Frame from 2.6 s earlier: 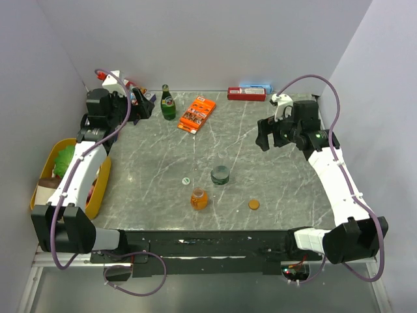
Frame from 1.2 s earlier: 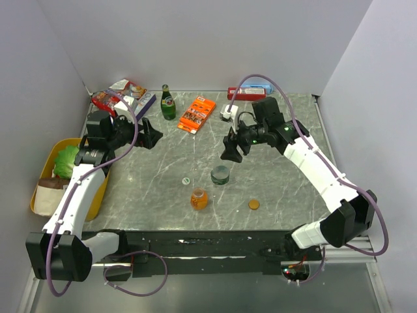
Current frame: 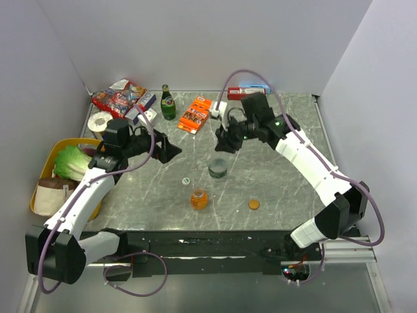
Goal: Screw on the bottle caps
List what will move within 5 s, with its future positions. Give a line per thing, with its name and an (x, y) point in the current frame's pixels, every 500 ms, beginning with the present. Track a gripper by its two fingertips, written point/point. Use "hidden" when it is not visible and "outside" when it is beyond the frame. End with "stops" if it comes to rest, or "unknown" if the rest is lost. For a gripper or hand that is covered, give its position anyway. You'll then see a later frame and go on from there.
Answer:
clear plastic bottle: (219, 162) (207, 153) (203, 143) (201, 141) (200, 140) (194, 137) (169, 134) (126, 117) (114, 114) (110, 112) (110, 112)
robot's left gripper: (168, 138)/(181, 150) (186, 138)/(197, 154) (194, 141)/(202, 158) (202, 142)/(208, 160) (203, 143)/(208, 158) (198, 146)/(202, 156) (172, 142)/(178, 150) (130, 129)/(141, 131) (116, 125)/(128, 124) stops
robot's right gripper: (216, 149)/(218, 143) (207, 138)/(209, 131) (204, 127)/(205, 120) (200, 125)/(202, 118) (199, 124)/(201, 117) (197, 129)/(201, 114) (204, 113)/(209, 97) (192, 153)/(189, 142) (185, 176)/(180, 166) (183, 177)/(179, 168) (186, 184)/(180, 173)

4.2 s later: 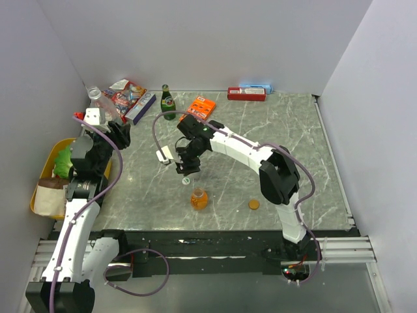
clear plastic bottle: (109, 112) (110, 112) (110, 112) (110, 112) (112, 113) (119, 118) (142, 137) (167, 162) (177, 173) stops
white and green bottle cap: (186, 181) (186, 181) hidden hidden hidden hidden (211, 135) (207, 151) (201, 163) (196, 166) hidden
robot's left gripper: (117, 124)/(129, 124) (118, 124)/(130, 124) (118, 124)/(130, 124) (118, 125)/(130, 125) (120, 126)/(131, 126) (123, 129)/(134, 130) (147, 143)/(155, 150) (175, 166)/(177, 177) (180, 174)/(182, 185) (182, 173)/(184, 184) (183, 173)/(185, 184)
robot's right gripper: (184, 176)/(180, 166) (184, 180)/(180, 170) (185, 184)/(179, 173) (189, 187)/(183, 177) (188, 186)/(183, 178) (185, 183)/(183, 178) (210, 142)/(210, 134) (206, 155)/(203, 146) (197, 158)/(193, 150) (195, 165)/(189, 158) (193, 165)/(187, 157)

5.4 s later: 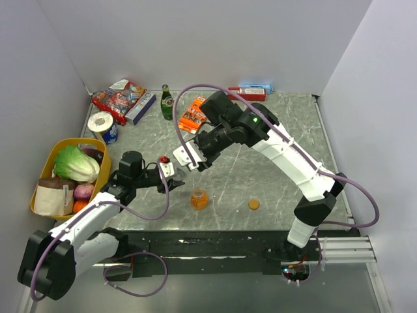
clear plastic bottle: (179, 172) (179, 169) (180, 168) (180, 167) (180, 166) (176, 164) (174, 161) (174, 157) (176, 159) (181, 167) (182, 167)
white and green bottle cap: hidden hidden hidden hidden hidden (185, 152) (180, 146) (178, 140) (181, 141) (190, 151) hidden
robot's left gripper: (183, 172)/(185, 183) (182, 170)/(185, 180) (182, 170)/(185, 180) (182, 170)/(186, 180) (183, 167)/(186, 178) (178, 163)/(183, 172) (174, 162)/(180, 169) (174, 158)/(182, 164) (177, 160)/(184, 167) (184, 166)/(188, 175) (183, 166)/(187, 176)
robot's right gripper: (191, 164)/(186, 156) (189, 161)/(183, 153) (191, 159)/(187, 150) (191, 160)/(185, 151) (191, 160)/(186, 151) (187, 155)/(184, 146) (183, 151)/(183, 144) (182, 154)/(185, 141) (207, 153)/(210, 135) (200, 163)/(190, 143) (196, 162)/(185, 148)

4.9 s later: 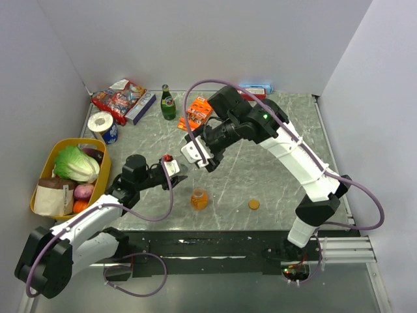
clear plastic bottle: (182, 168) (181, 166) (180, 165) (179, 162) (177, 157) (177, 149) (180, 150) (185, 164) (185, 165) (185, 163) (182, 149)
white and green bottle cap: hidden hidden hidden hidden (185, 143) (187, 133) (192, 135) (199, 155) hidden hidden (194, 133)
robot's left gripper: (183, 166)/(187, 176) (183, 165)/(187, 175) (181, 162)/(186, 172) (179, 156)/(184, 166) (172, 152)/(179, 160) (170, 150)/(178, 156) (176, 152)/(183, 159) (184, 165)/(187, 175) (184, 164)/(188, 174) (185, 163)/(188, 173) (172, 142)/(180, 149)
robot's right gripper: (197, 163)/(186, 147) (192, 160)/(182, 147) (192, 157)/(184, 147) (192, 156)/(185, 146) (189, 147)/(186, 139) (188, 141)/(191, 135) (215, 151)/(216, 131) (206, 166)/(198, 148) (204, 164)/(196, 150) (201, 161)/(197, 154) (191, 132)/(192, 126)

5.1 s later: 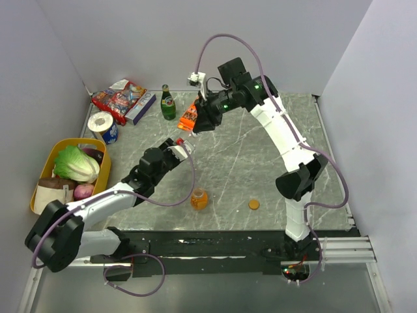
clear plastic bottle: (181, 146) (183, 148) (184, 153) (184, 155) (191, 151) (230, 129) (246, 132) stops
white and green bottle cap: (194, 133) (196, 134) (198, 141) (197, 143) (196, 141) hidden hidden hidden hidden hidden hidden
robot's left gripper: (172, 142)/(179, 149) (174, 141)/(181, 149) (183, 152)/(189, 161) (185, 153)/(191, 162) (183, 149)/(195, 168) (172, 152)/(188, 168) (169, 151)/(185, 166) stops
robot's right gripper: (193, 132)/(194, 128) (201, 129)/(204, 118) (204, 156)/(202, 137) (198, 150)/(197, 136) (194, 145)/(194, 137) (235, 115)/(240, 109) (248, 116)/(253, 112) (247, 119)/(252, 115) (246, 123)/(253, 118) (244, 124)/(253, 117) (244, 113)/(255, 104)

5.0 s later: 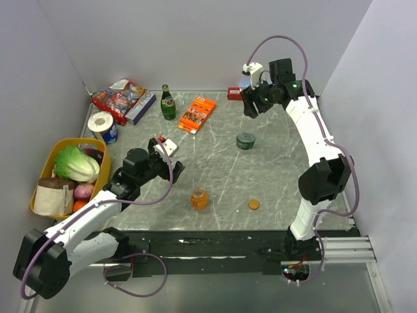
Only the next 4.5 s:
small orange bottle: (199, 199) (199, 199) (199, 199) (199, 199) (202, 196) (203, 175) (201, 153) (198, 153) (197, 152) (194, 156)
robot's left gripper: (168, 151)/(184, 166) (147, 146)/(167, 151) (138, 144)/(159, 146) (134, 145)/(156, 147) (143, 149)/(163, 154) (169, 160)/(179, 177) (184, 152)/(196, 168) (194, 151)/(204, 168) (197, 153)/(204, 166) (192, 159)/(199, 173)
robot's right gripper: (244, 114)/(255, 105) (206, 177)/(206, 158) (195, 202)/(190, 184) (194, 201)/(190, 186) (197, 200)/(195, 191) (205, 153)/(205, 143) (200, 152)/(200, 142) (196, 151)/(195, 141) (194, 149)/(195, 141) (227, 151)/(230, 136)

